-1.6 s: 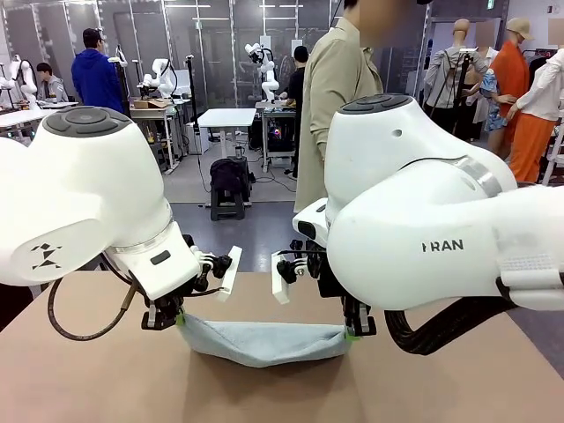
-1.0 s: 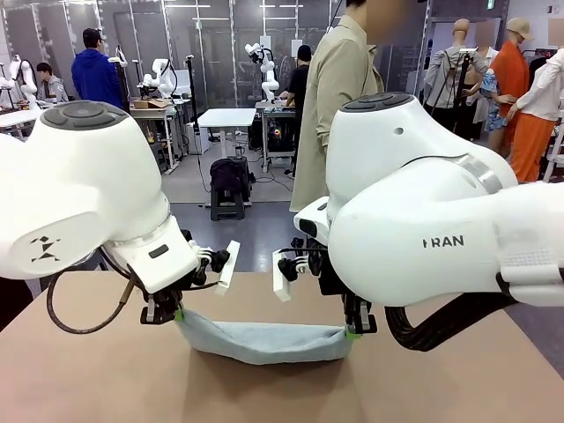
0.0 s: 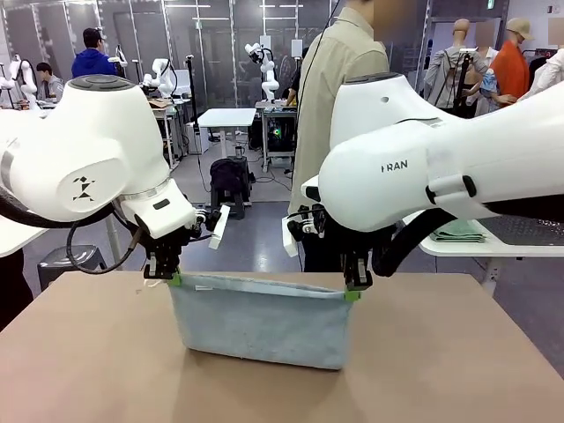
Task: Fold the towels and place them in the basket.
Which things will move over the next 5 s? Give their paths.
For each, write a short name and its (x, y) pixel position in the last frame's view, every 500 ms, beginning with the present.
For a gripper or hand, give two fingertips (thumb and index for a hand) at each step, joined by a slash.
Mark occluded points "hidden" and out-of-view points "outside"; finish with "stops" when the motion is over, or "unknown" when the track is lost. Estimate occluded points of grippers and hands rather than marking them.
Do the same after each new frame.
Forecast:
light blue towel: (262, 322) (261, 325) (261, 330) (261, 339) (263, 344) stops
hand on the right: outside outside outside outside outside (433, 124)/(436, 122) (406, 133)/(411, 135) outside outside outside outside
robot's left gripper: (176, 283)/(176, 281) (180, 286)/(180, 285) (181, 292)/(181, 290) (183, 304)/(183, 303) (190, 317)/(190, 316) (194, 326)/(195, 325) (196, 315)/(202, 304) (192, 283)/(200, 266) (179, 263)/(190, 235) (112, 233)/(125, 201) (84, 236)/(98, 206)
robot's right gripper: (350, 297)/(351, 298) (347, 294)/(347, 295) (345, 300)/(345, 301) (341, 305)/(341, 306) (340, 312)/(340, 314) (339, 315)/(339, 316) (342, 305)/(342, 318) (346, 280)/(346, 302) (337, 276)/(326, 297) (359, 282)/(333, 297) (357, 293)/(330, 306)

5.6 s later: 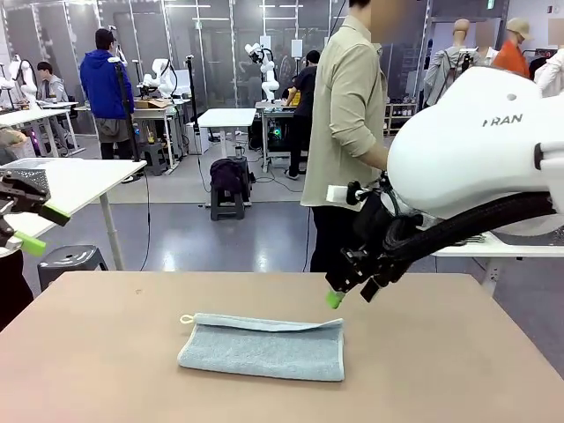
gray towel: hidden (463, 150) (473, 144) (438, 174) (411, 190) hidden hidden (416, 188) (418, 189) stops
hand on the left: outside (451, 136)/(458, 141) (474, 116)/(479, 122) (448, 155)/(449, 164) (414, 182)/(412, 190) (401, 183)/(397, 192) (422, 183)/(419, 192) (445, 184)/(445, 192) (450, 186)/(450, 195) (454, 190)/(454, 199) (449, 193)/(447, 202)
hand on the right: outside outside (445, 106)/(449, 110) outside outside outside outside outside (406, 172)/(412, 172) (407, 173)/(416, 174) outside
robot's right gripper: (363, 299)/(331, 303) (365, 319)/(328, 312) (354, 340)/(319, 326) (357, 341)/(325, 326) (359, 346)/(325, 332) (358, 353)/(324, 343) (355, 354)/(322, 345) (352, 353)/(319, 344) (348, 354)/(321, 346) (346, 354)/(325, 348) (345, 352)/(326, 347)

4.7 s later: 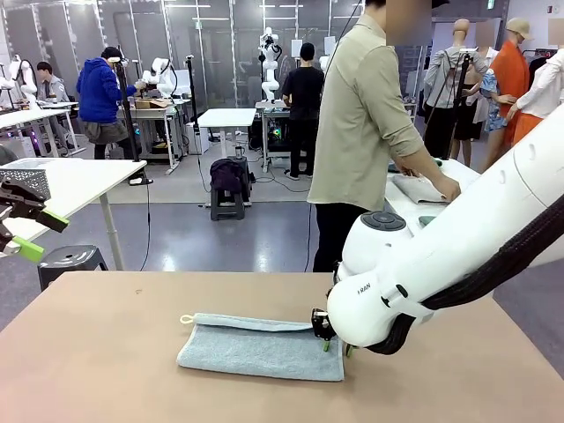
light blue towel: (263, 348) (263, 348) (263, 348) (268, 348) (272, 347) (277, 346) (282, 343) (277, 342) (262, 341) (250, 338) (247, 338)
gray towel: (420, 189) (421, 190) (421, 189) (420, 185) (419, 180) (417, 178) (415, 184) (411, 189) hidden hidden hidden
hand on the left: (455, 192)/(455, 201) (445, 193)/(442, 202) (435, 193)/(430, 202) (423, 191)/(419, 201) (412, 189)/(408, 199) (403, 188)/(399, 199) (402, 190)/(398, 198) (399, 189)/(397, 197) outside outside outside
hand on the right: (408, 174)/(418, 175) outside outside outside outside (417, 159)/(425, 159) (418, 173)/(426, 172) (412, 183)/(420, 182) outside outside outside
robot's right gripper: (347, 353)/(325, 347) (345, 352)/(327, 347) (339, 351)/(333, 349) (335, 351)/(334, 351) (335, 350)/(334, 350) (349, 347)/(348, 346) (354, 334)/(353, 334) (335, 311)/(334, 311) (288, 301)/(286, 301) (248, 300)/(247, 300) (231, 300)/(230, 300)

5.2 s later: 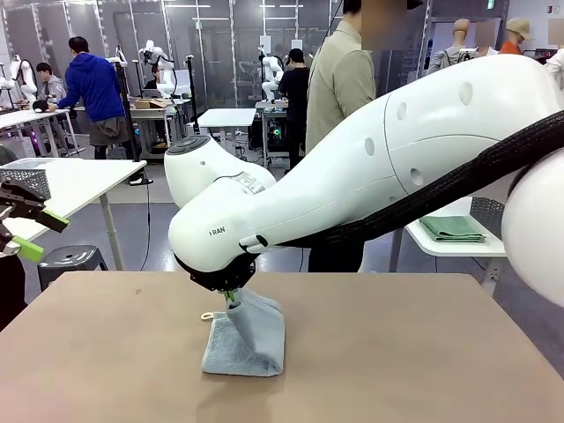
hand on the left: outside outside outside outside outside (482, 217)/(479, 226) (479, 223)/(475, 232) (476, 232)/(470, 240) outside (352, 209)/(345, 218) (348, 212)/(343, 221)
robot's right gripper: (231, 299)/(230, 299) (231, 300)/(229, 300) (227, 307)/(226, 307) (215, 315)/(214, 314) (222, 316)/(204, 315) (223, 307)/(197, 304) (255, 296)/(224, 293) (290, 300)/(258, 298) (300, 311)/(270, 307) (296, 332)/(269, 324) (288, 340)/(264, 329)

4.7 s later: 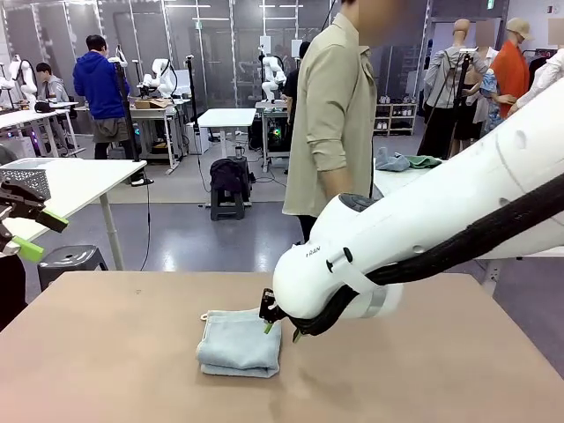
light blue towel: (240, 343) (240, 343) (240, 343) (240, 343) (240, 343) (241, 343) (259, 337) (278, 332) (333, 318) (376, 307) (394, 300)
darker blue towel: (392, 162) (392, 162) (392, 162) (392, 162) (392, 162) (392, 162) (392, 162) (392, 162) (391, 162) (386, 155) (383, 148)
hand on the left: (352, 209)/(345, 218) (346, 214)/(341, 224) (367, 216)/(362, 226) outside outside outside outside (369, 204)/(364, 212) (373, 202)/(363, 210) (379, 186)/(369, 194) (398, 140)/(395, 150)
robot's right gripper: (293, 339)/(268, 329) (286, 339)/(262, 328) (287, 342)/(264, 332) (278, 343)/(267, 338) (272, 341)/(272, 341) (273, 342)/(271, 341) (274, 340)/(272, 339) (304, 326)/(302, 325) (357, 312)/(355, 311) (402, 297)/(400, 297) (419, 290)/(418, 289)

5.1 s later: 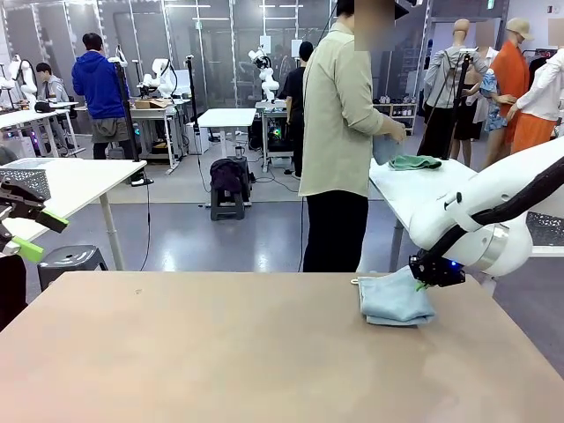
light blue towel: (397, 299) (397, 299) (409, 297) (420, 295) (428, 296) stops
darker blue towel: (382, 147) (383, 159) (373, 164) (362, 169) (321, 199) (297, 222) (294, 233) (299, 238) (284, 252) (266, 269) (257, 257)
hand on the left: (402, 130)/(402, 140) (393, 126)/(391, 136) (373, 142)/(371, 151) (354, 157)/(350, 166) (311, 176)/(307, 183) (291, 186)/(286, 192) (293, 192)/(287, 197) (277, 202)/(274, 209) (253, 217)/(253, 224) (232, 232)/(233, 239) (212, 216)/(211, 224)
hand on the right: outside outside outside (381, 126)/(389, 131) (348, 159)/(347, 168) (319, 186)/(320, 193) (303, 198)/(308, 204) (308, 203)/(313, 212) (311, 221)/(312, 229) (308, 237)/(309, 244) (312, 221)/(311, 229)
robot's left gripper: (42, 256)/(65, 229) (42, 256)/(65, 229) (42, 256)/(65, 229) (42, 256)/(65, 229) (42, 256)/(65, 229) (42, 256)/(65, 229) (42, 256)/(65, 229) (42, 256)/(65, 229) (42, 256)/(65, 229) (42, 256)/(65, 229) (31, 243)/(56, 215)
robot's right gripper: (421, 289)/(419, 289) (421, 290)/(419, 289) (424, 292)/(422, 292) (444, 287)/(442, 287) (460, 289)/(449, 287) (473, 289)/(445, 283) (493, 269)/(461, 263) (489, 270)/(454, 261) (488, 280)/(449, 270) (487, 279)/(447, 271) (504, 259)/(461, 251)

